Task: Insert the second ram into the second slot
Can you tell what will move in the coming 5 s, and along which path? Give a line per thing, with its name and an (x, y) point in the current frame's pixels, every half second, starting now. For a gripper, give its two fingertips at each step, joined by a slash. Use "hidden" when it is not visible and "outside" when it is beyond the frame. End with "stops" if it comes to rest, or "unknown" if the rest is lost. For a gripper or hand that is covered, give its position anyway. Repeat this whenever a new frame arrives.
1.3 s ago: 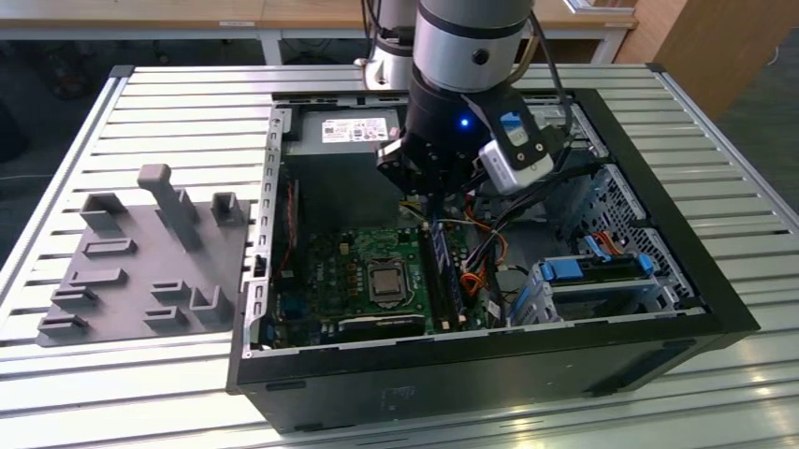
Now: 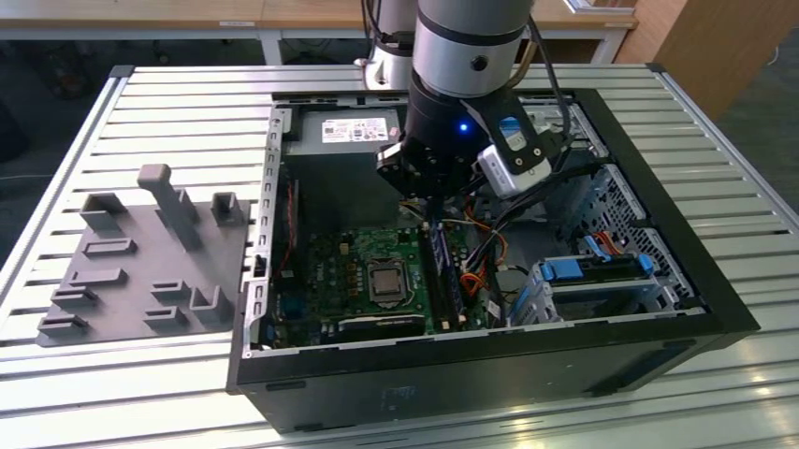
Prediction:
gripper: (434, 215)/(431, 215) (434, 216)/(431, 216) (434, 217)/(431, 217) (434, 218)/(431, 218) (433, 220)/(430, 220) (433, 221)/(430, 221) (433, 221)/(429, 221) (432, 224)/(429, 224) (433, 228)/(429, 228) stops

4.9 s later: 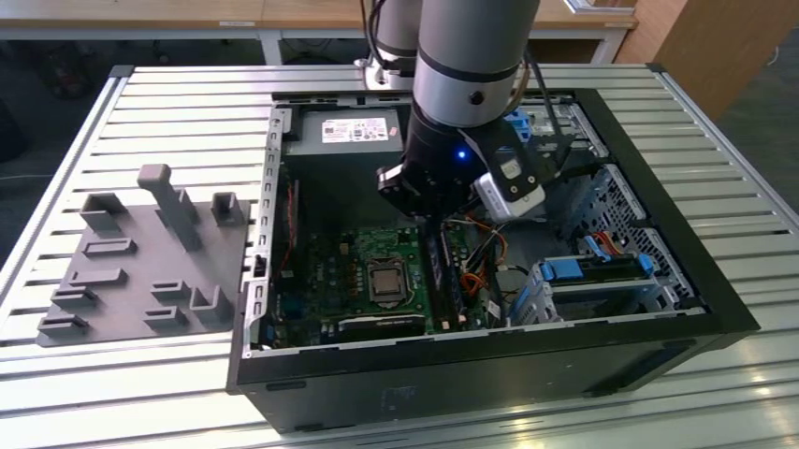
blue RAM stick: (434, 262) (442, 262) (442, 264) (441, 267) (441, 271) (439, 272) (439, 275) (439, 279) stops
gripper: (435, 231)/(431, 231) (441, 231)/(438, 231) (441, 233)/(438, 233) (441, 237)/(437, 237) (439, 240)/(436, 241) (438, 242)/(435, 242) (439, 245)/(436, 246) (439, 250)/(436, 250) (439, 250)/(436, 250) stops

